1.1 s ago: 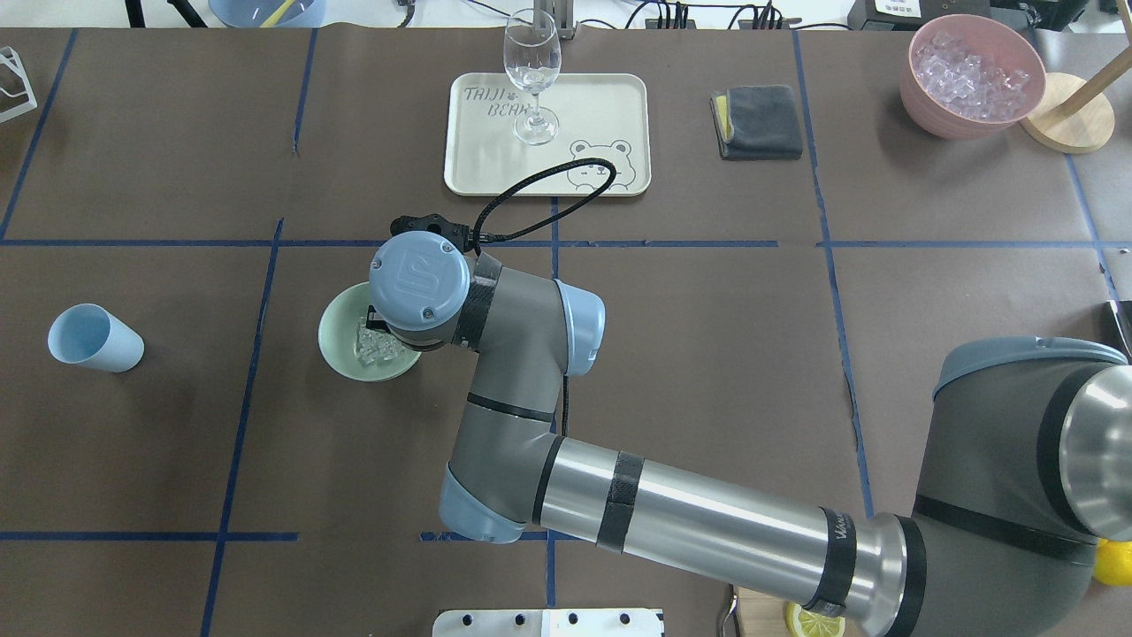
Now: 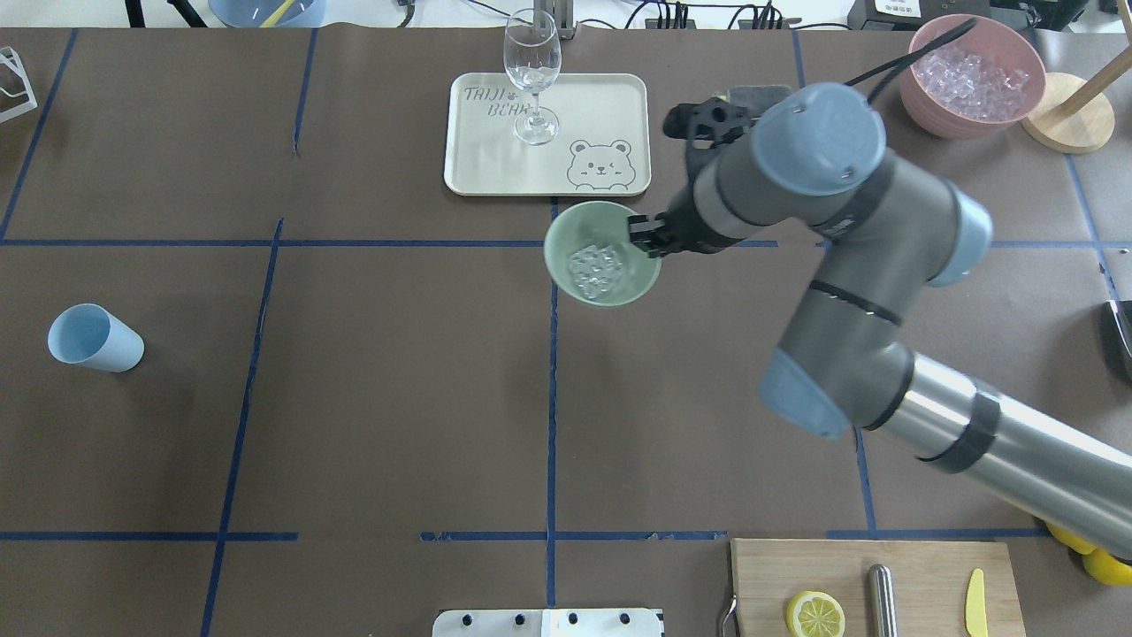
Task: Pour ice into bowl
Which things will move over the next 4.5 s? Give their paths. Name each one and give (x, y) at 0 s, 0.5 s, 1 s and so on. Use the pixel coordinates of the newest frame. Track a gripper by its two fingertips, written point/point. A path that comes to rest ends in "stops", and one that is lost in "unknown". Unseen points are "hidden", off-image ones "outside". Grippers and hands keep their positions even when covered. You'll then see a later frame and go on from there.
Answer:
green bowl with ice: (603, 253) (777, 289) (950, 325) (961, 336) (971, 347) stops
robot's right gripper: (646, 251)/(649, 251) (862, 254)/(865, 253) (981, 304)/(983, 303) (1008, 333)/(1011, 331) (1053, 309)/(1099, 296) outside outside outside stops

